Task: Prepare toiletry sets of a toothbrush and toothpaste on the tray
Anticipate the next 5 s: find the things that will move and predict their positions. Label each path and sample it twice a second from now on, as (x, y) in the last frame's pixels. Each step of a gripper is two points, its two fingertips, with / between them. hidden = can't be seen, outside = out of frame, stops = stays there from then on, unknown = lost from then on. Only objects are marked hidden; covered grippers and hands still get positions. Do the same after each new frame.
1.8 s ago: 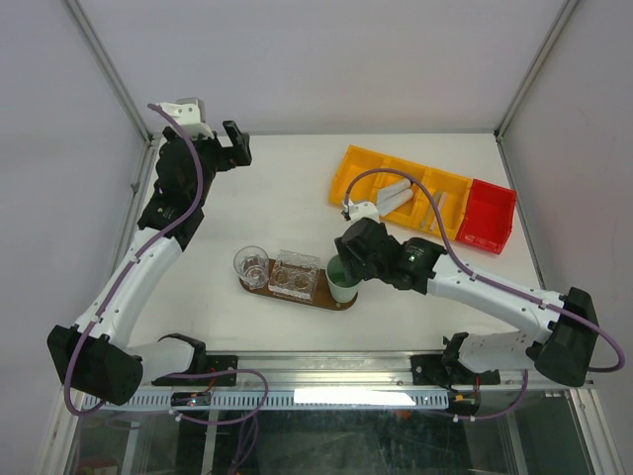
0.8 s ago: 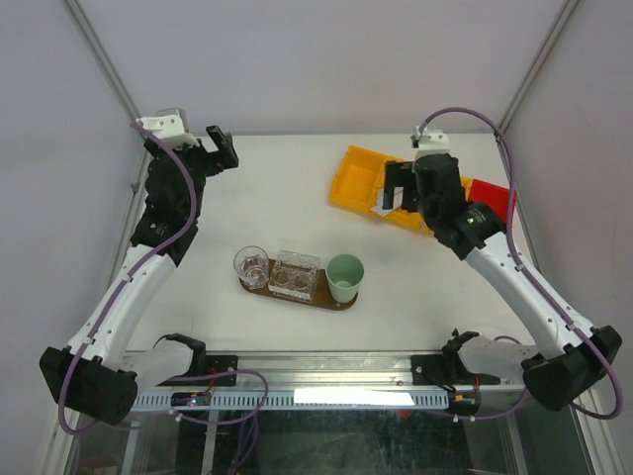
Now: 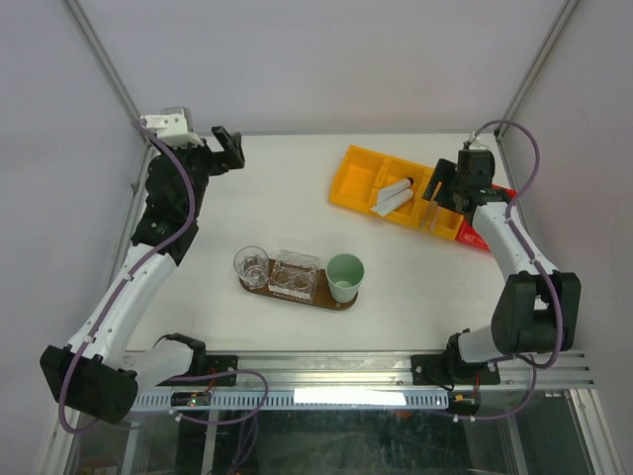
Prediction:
white toothpaste tube with black cap: (393, 190) (393, 190) (393, 190) (393, 190) (393, 190) (393, 191) (395, 194) (399, 198) (399, 197) (398, 196) (406, 175)
robot's left gripper: (199, 138)/(238, 133) (206, 139)/(243, 135) (207, 138)/(244, 134) (207, 138)/(245, 134) (207, 138)/(245, 134) (208, 137)/(245, 133) (208, 137)/(245, 133) (209, 137)/(246, 133) (209, 137)/(247, 133) (210, 137)/(247, 133) (223, 138)/(259, 136)
robot's right gripper: (427, 193)/(451, 202) (399, 179)/(421, 184) (378, 183)/(395, 185) (383, 175)/(396, 176) (376, 184)/(387, 187) (380, 188)/(384, 189) (385, 191)/(385, 191) (395, 202)/(395, 202) (391, 204)/(393, 205) (392, 203)/(392, 203) (405, 184)/(405, 184)

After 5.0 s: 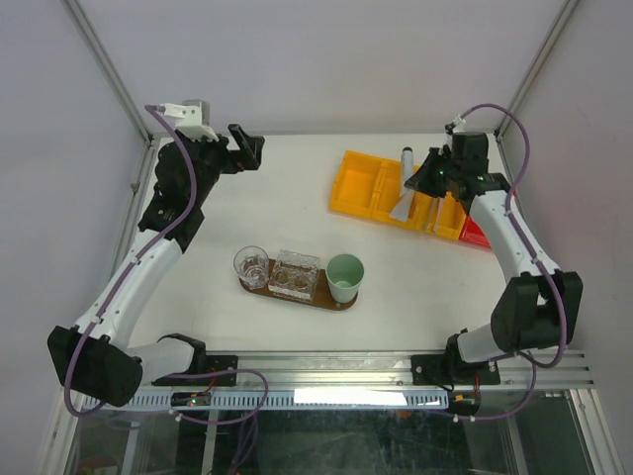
white toothpaste tube with black cap: (407, 173) (382, 186) (375, 201) (388, 191) (386, 193) (384, 194) (384, 192) (380, 193) (377, 190) (369, 193) hidden
robot's left gripper: (227, 138)/(262, 137) (317, 172)/(344, 194) (341, 225)/(371, 256) (339, 215)/(375, 240) (357, 211)/(375, 231) (368, 193)/(380, 206) (373, 192)/(382, 203) (368, 193)/(377, 205) (373, 196)/(373, 197) (357, 194)/(358, 195) (326, 186)/(327, 187)
robot's right gripper: (406, 184)/(406, 184) (389, 198)/(389, 198) (379, 215)/(379, 215) (389, 200)/(389, 200) (386, 199)/(386, 199) (384, 199)/(384, 199) (383, 198)/(383, 198) (381, 198)/(381, 198) (380, 193)/(380, 194) (378, 166)/(394, 185) (394, 164)/(423, 164)

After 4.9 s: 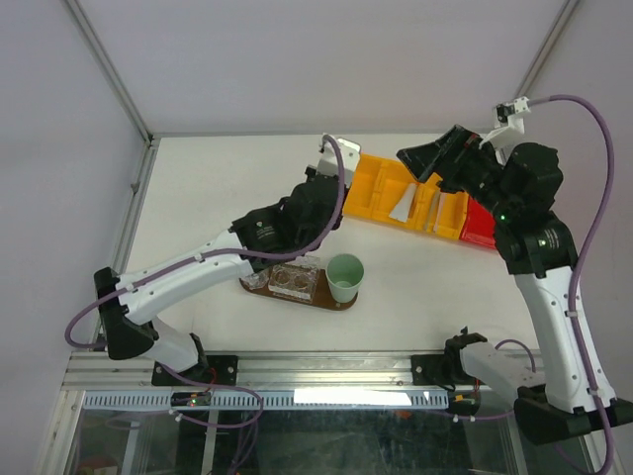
white toothpaste tube with black cap: hidden hidden (325, 200) (328, 201) (331, 202) (334, 204) (337, 208) (339, 205) (355, 185) (365, 173) (360, 180)
robot's left gripper: (335, 182)/(336, 182) (306, 199)/(307, 199) (316, 208)/(317, 208) (322, 211)/(323, 211) (322, 210)/(323, 210) (320, 209)/(328, 208) (300, 190)/(339, 188) (310, 187)/(336, 185) (303, 183)/(344, 184) (306, 150)/(336, 152) (339, 166)/(356, 167)
robot's right gripper: (399, 152)/(427, 158) (358, 213)/(380, 197) (340, 224)/(356, 193) (338, 226)/(348, 199) (336, 222)/(344, 200) (338, 215)/(342, 204) (337, 221)/(341, 210) (338, 215)/(342, 203) (356, 196)/(362, 186) (374, 191)/(380, 182) (361, 194)/(367, 184)

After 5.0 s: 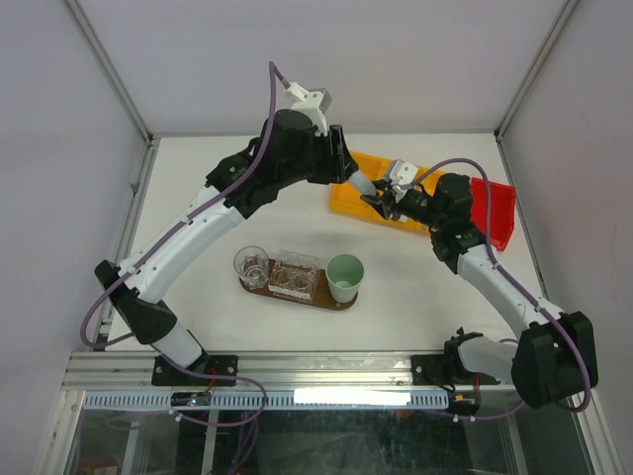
white toothpaste tube with black cap: (359, 180) (356, 179) (355, 179) (332, 198) (294, 217) (279, 243) (283, 247) (285, 247) (286, 249) (285, 251) (286, 254)
robot's left gripper: (339, 165)/(356, 166) (336, 163)/(350, 163) (343, 168)/(345, 168) (328, 182)/(329, 182) (287, 200)/(288, 200) (274, 226)/(275, 226) (279, 229)/(280, 229) (281, 230)/(282, 230) (282, 232)/(283, 233) (282, 232)/(283, 232) (284, 237)/(285, 237)
robot's right gripper: (361, 194)/(367, 184) (357, 194)/(363, 184) (357, 194)/(363, 183) (349, 216)/(366, 192) (382, 199)/(415, 189) (395, 195)/(431, 187) (399, 196)/(435, 187) stops

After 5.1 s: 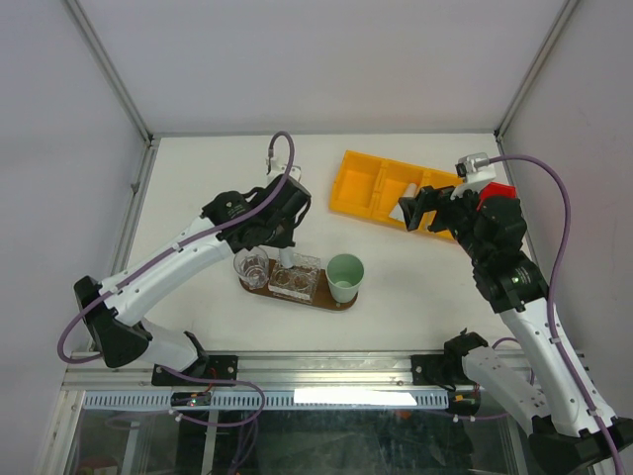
robot's left gripper: (283, 237)/(284, 237) (283, 241)/(284, 241) (284, 244)/(285, 245) (286, 247)/(287, 247) (285, 247)/(286, 247) (283, 246)/(291, 247) (275, 243)/(299, 247) (276, 208)/(316, 215) (257, 134)/(299, 137) (227, 147)/(269, 151) (215, 141)/(259, 144)
robot's right gripper: (401, 198)/(438, 189) (401, 199)/(437, 191) (401, 199)/(437, 191) (401, 199)/(437, 191) (401, 199)/(437, 191) (401, 199)/(437, 191) (401, 199)/(437, 191) (399, 199)/(435, 191) (389, 206)/(422, 206) (390, 192)/(407, 197) (395, 192)/(409, 196)

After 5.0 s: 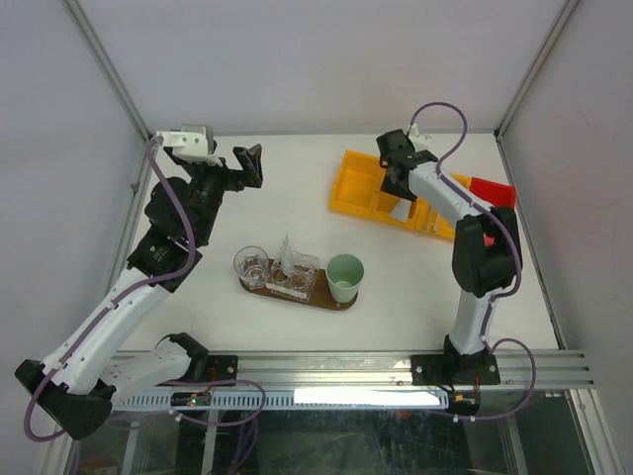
white toothpaste tube with orange cap: (404, 204) (404, 204) (403, 204) (400, 202) (408, 199) (411, 194) (408, 183) (407, 175) (407, 177) (411, 175) (404, 176)
robot's left gripper: (215, 141)/(259, 145) (215, 142)/(258, 145) (215, 141)/(259, 145) (214, 141)/(258, 144) (215, 141)/(259, 145) (246, 143)/(286, 152) (341, 176)/(368, 180) (381, 201)/(405, 206) (400, 188)/(414, 190) (398, 191)/(414, 193) (392, 195)/(409, 197)
robot's right gripper: (395, 191)/(409, 195) (396, 197)/(414, 202) (394, 203)/(412, 209) (393, 205)/(407, 210) (398, 194)/(409, 201) (403, 193)/(410, 201) (399, 178)/(403, 186) (400, 173)/(403, 182) (401, 175)/(404, 184) (402, 175)/(406, 183) (397, 176)/(401, 185)

